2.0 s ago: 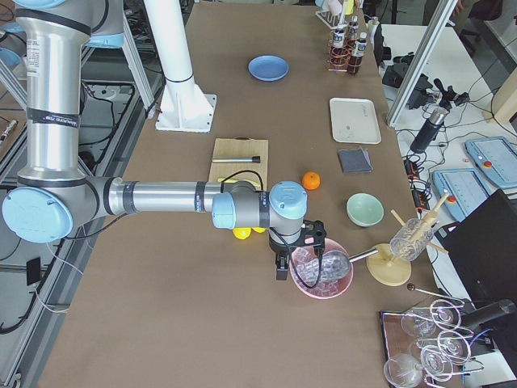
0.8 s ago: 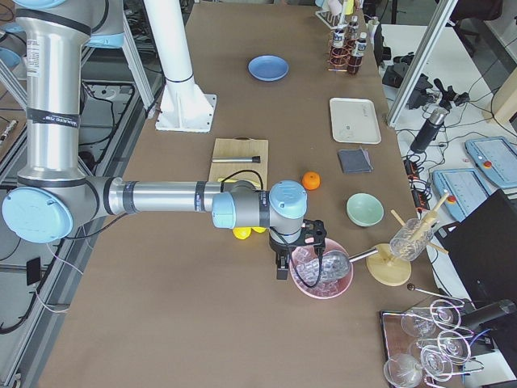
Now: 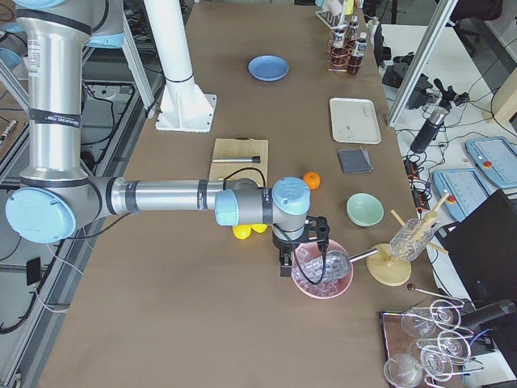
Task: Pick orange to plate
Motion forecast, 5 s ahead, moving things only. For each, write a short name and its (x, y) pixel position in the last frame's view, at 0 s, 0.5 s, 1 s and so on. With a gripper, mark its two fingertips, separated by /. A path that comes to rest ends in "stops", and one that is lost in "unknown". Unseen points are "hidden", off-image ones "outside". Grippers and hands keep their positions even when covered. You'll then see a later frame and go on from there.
blue plate: (268, 68) (268, 68) (268, 68) (268, 68) (268, 68) (268, 68) (268, 68) (268, 68) (285, 78) (292, 89) (290, 100)
robot's left gripper: outside outside outside/(292, 0) (291, 14)/(288, 18) (280, 39)/(278, 43) (269, 56)/(268, 60) (267, 61)/(267, 63) (269, 60)/(269, 60) (284, 67)/(284, 67) (285, 91)/(285, 91) (283, 105)/(283, 105)
robot's right gripper: (284, 243)/(284, 271) (285, 242)/(285, 270) (295, 229)/(300, 256) (304, 201)/(307, 224) (304, 189)/(306, 211) stops

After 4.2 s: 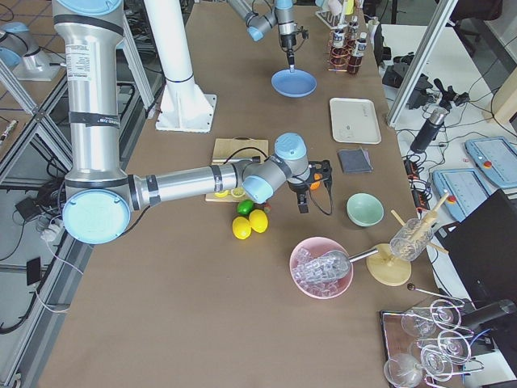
blue plate: (293, 82) (291, 94) (289, 105) (288, 116) stops
orange: (311, 180) (311, 180) (311, 180) (311, 180) (311, 180) (311, 180) (311, 180) (311, 180) (310, 167) (308, 153) (305, 139)
robot's left gripper: (288, 77)/(288, 77) (284, 100)/(284, 100) (283, 104)/(283, 105) (290, 74)/(291, 78) (296, 32)/(294, 38) outside/(294, 3) outside stops
robot's right gripper: (303, 188)/(305, 210) (303, 188)/(305, 210) (303, 188)/(305, 209) (308, 182)/(310, 203) (316, 170)/(318, 189) (323, 161)/(325, 178) (314, 166)/(317, 182) (309, 174)/(312, 190) (309, 174)/(312, 190) (310, 165)/(311, 178) (306, 130)/(304, 142)

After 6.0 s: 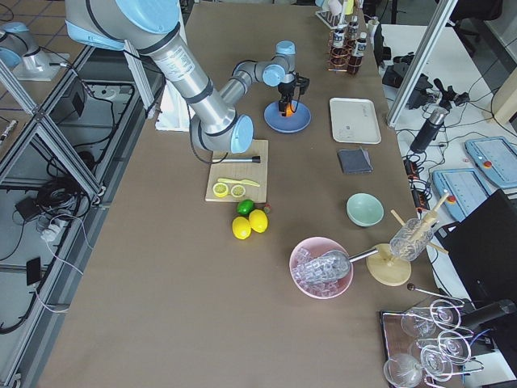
robot's right gripper: (288, 107)/(283, 116) (288, 108)/(284, 118) (301, 101)/(297, 113) (322, 126)/(321, 141) (332, 178)/(336, 199) (321, 222)/(326, 248) (298, 238)/(300, 265) (290, 242)/(291, 270) stops

